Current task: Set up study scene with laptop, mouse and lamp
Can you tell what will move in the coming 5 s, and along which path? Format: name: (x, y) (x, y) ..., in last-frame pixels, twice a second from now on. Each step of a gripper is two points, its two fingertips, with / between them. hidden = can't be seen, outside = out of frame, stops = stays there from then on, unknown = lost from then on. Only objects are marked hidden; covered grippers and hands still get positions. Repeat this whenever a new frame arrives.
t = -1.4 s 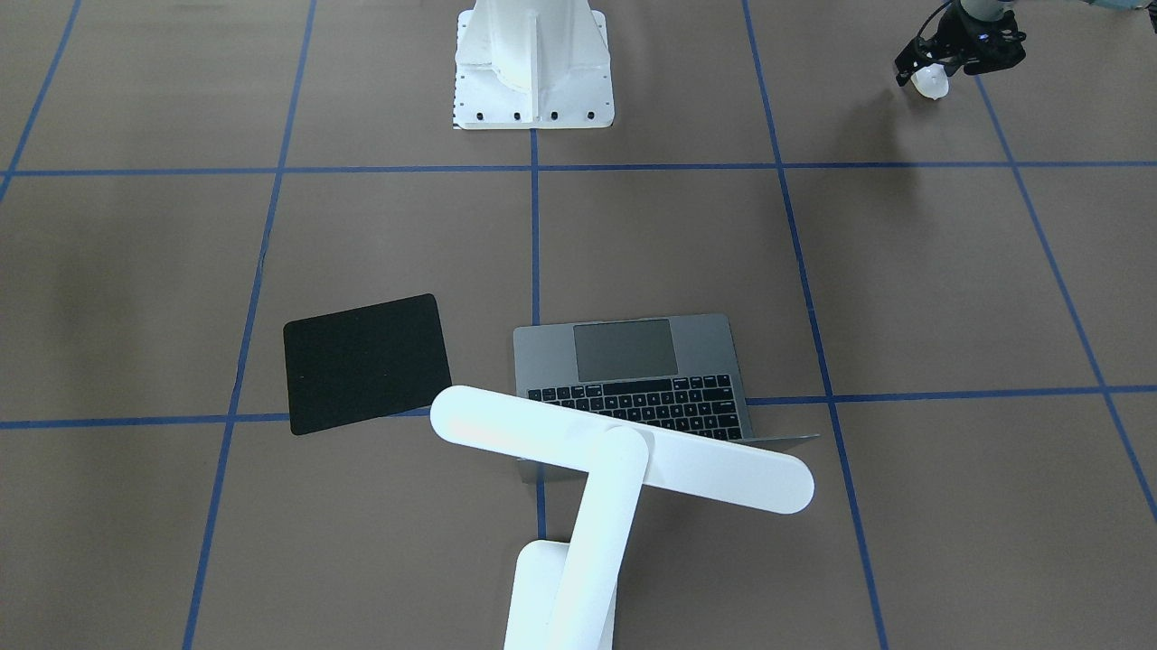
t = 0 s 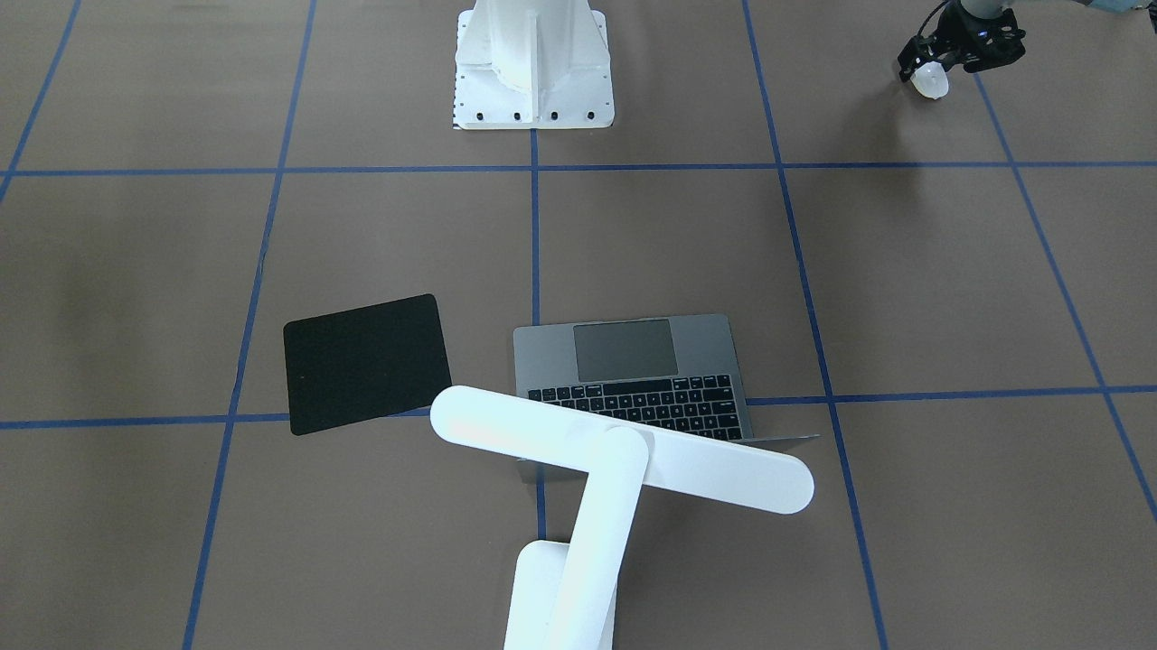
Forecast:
white computer mouse: (929, 79) (911, 67) (893, 55) (874, 43) (835, 45) (792, 52) (728, 93) (649, 143) (557, 201) (465, 260) (401, 300)
robot's left gripper: (941, 70)/(902, 79) (937, 71)/(906, 79) (920, 63)/(893, 70) (881, 42)/(856, 48) (853, 36)/(829, 39) (797, 57)/(775, 60) (747, 97)/(724, 99) (654, 143)/(624, 145) (572, 197)/(536, 197) (479, 266)/(438, 266) (412, 302)/(369, 302)
robot's right gripper: outside outside outside outside outside outside outside (7, 325)/outside (10, 338)/outside stops

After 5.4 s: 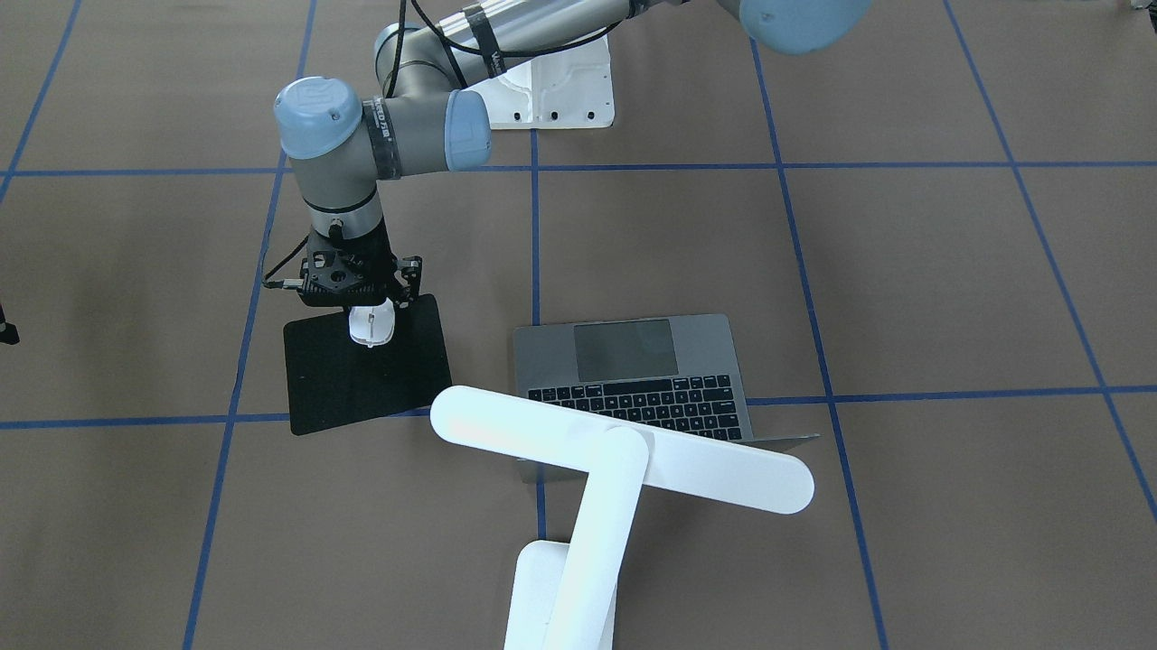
white computer mouse: (371, 320) (370, 329) (369, 338) (371, 345) (376, 353) (381, 360) stops
robot's left gripper: (398, 318)/(355, 318) (394, 330)/(352, 331) (395, 336)/(351, 337) (397, 343)/(351, 345) (402, 345)/(349, 347) (392, 344)/(335, 345) (388, 326)/(326, 328) (517, 299)/(457, 298) (741, 278)/(684, 267) (1015, 261)/(953, 242) outside/(1103, 214)

